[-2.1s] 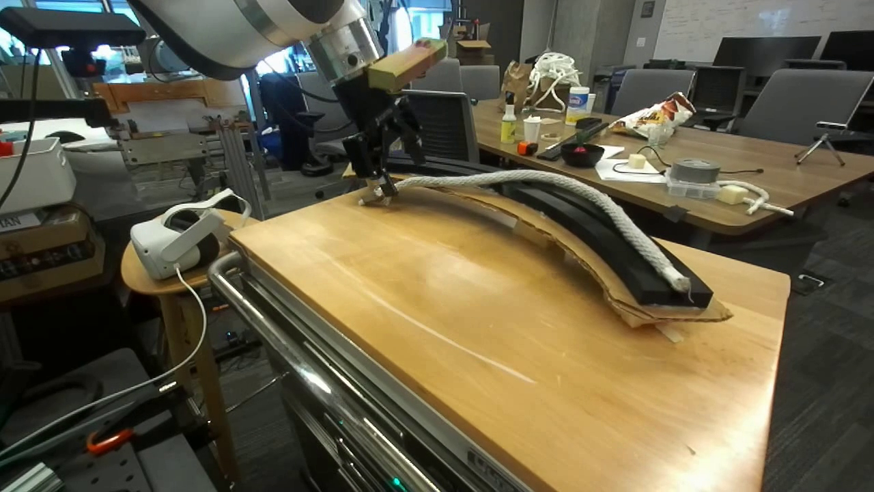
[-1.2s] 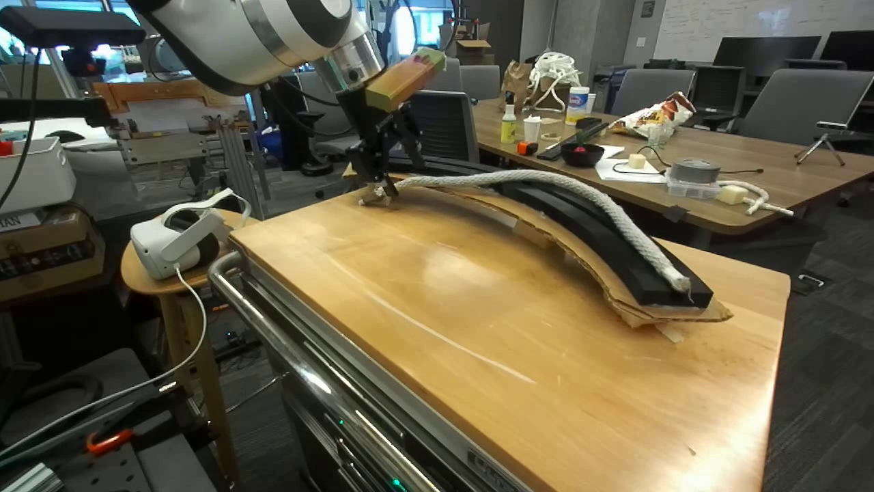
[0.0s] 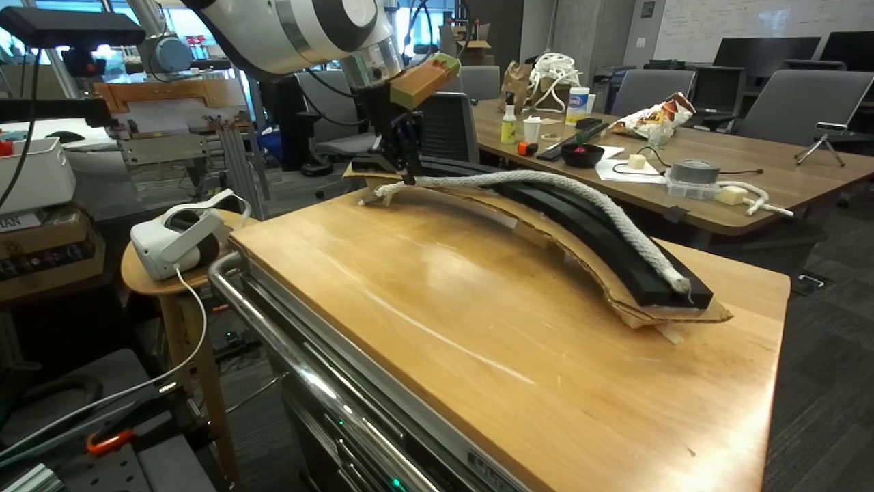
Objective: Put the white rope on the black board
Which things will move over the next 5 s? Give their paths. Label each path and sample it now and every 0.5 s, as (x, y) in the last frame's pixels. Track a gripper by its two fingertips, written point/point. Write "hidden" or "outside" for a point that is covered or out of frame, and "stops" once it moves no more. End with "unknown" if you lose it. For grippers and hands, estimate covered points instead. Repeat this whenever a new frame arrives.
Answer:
gripper: (418, 175)/(410, 184) (429, 175)/(415, 188) (430, 182)/(426, 186) (422, 183)/(419, 185) (427, 168)/(424, 171) (429, 154)/(426, 157) (423, 146)/(420, 149) (427, 150)/(424, 152) (427, 157)/(423, 159) (434, 152)/(415, 162) (453, 156)/(426, 168)

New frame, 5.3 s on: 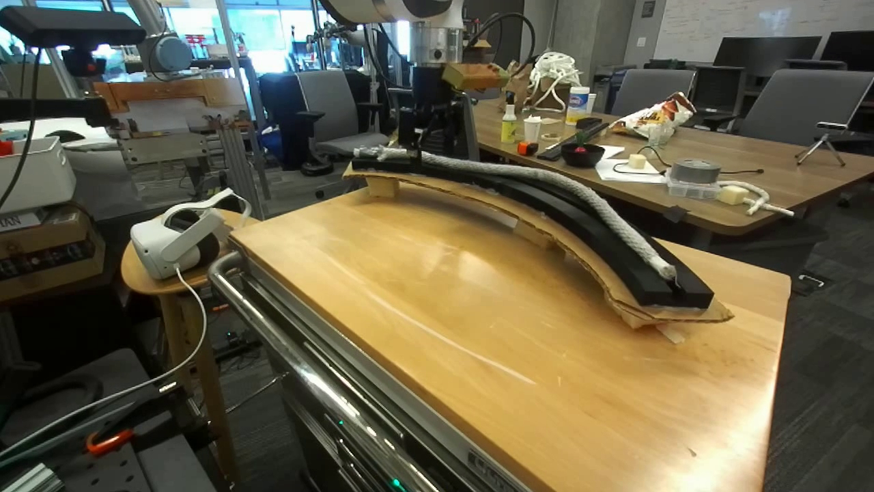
gripper: (447, 161)/(418, 171) (477, 142)/(440, 150) (435, 163)/(402, 163) (464, 123)/(428, 122) (502, 129)/(458, 126) (567, 142)/(516, 146) (600, 182)/(543, 184) (603, 174)/(552, 183) (579, 175)/(542, 183) (568, 182)/(540, 189) (565, 179)/(542, 186)

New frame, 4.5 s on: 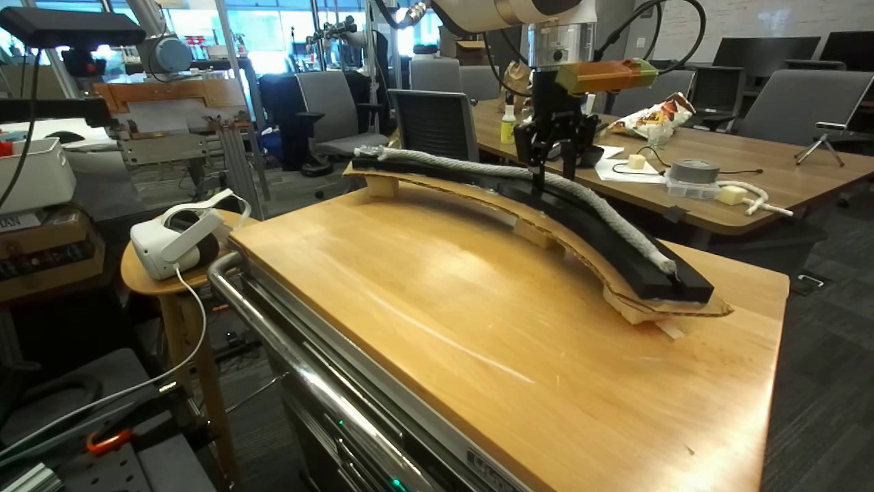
white rope: (542, 178) (540, 177) (539, 176) (527, 175) (523, 173) (521, 163) (519, 187) stops
curved black board: (549, 209) (548, 208) (547, 207) (533, 206) stops
gripper: (569, 182)/(540, 189) (566, 179)/(540, 186) (553, 182)/(548, 184) (540, 184)/(535, 185) (537, 184)/(531, 184) (529, 168)/(524, 168) (515, 191)/(510, 191) (522, 188)/(516, 187) (526, 189)/(520, 188) (534, 189)/(502, 184) (552, 136)/(507, 135)

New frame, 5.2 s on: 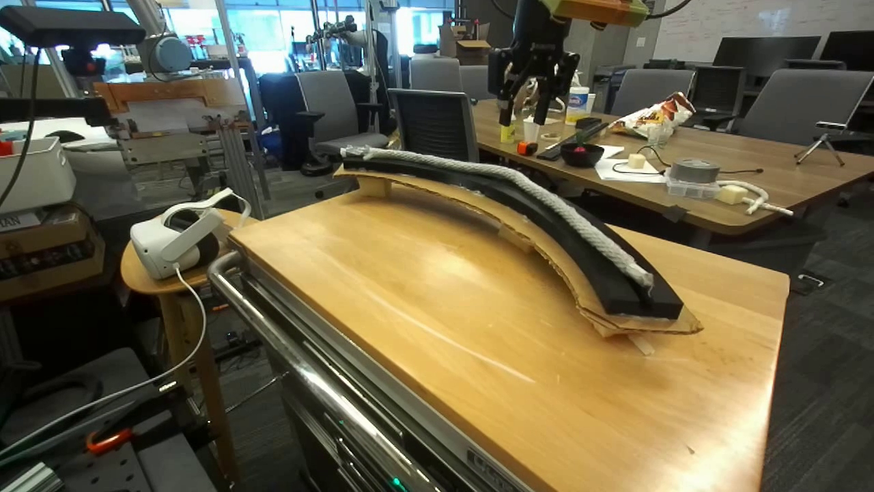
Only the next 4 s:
gripper: (540, 126)/(506, 128) (508, 149)/(503, 149) (507, 162)/(506, 162) (510, 169)/(509, 169) (509, 172)/(509, 172) (505, 180)/(504, 180) (509, 177)/(508, 177) (511, 146)/(509, 147) (457, 110)/(424, 100)

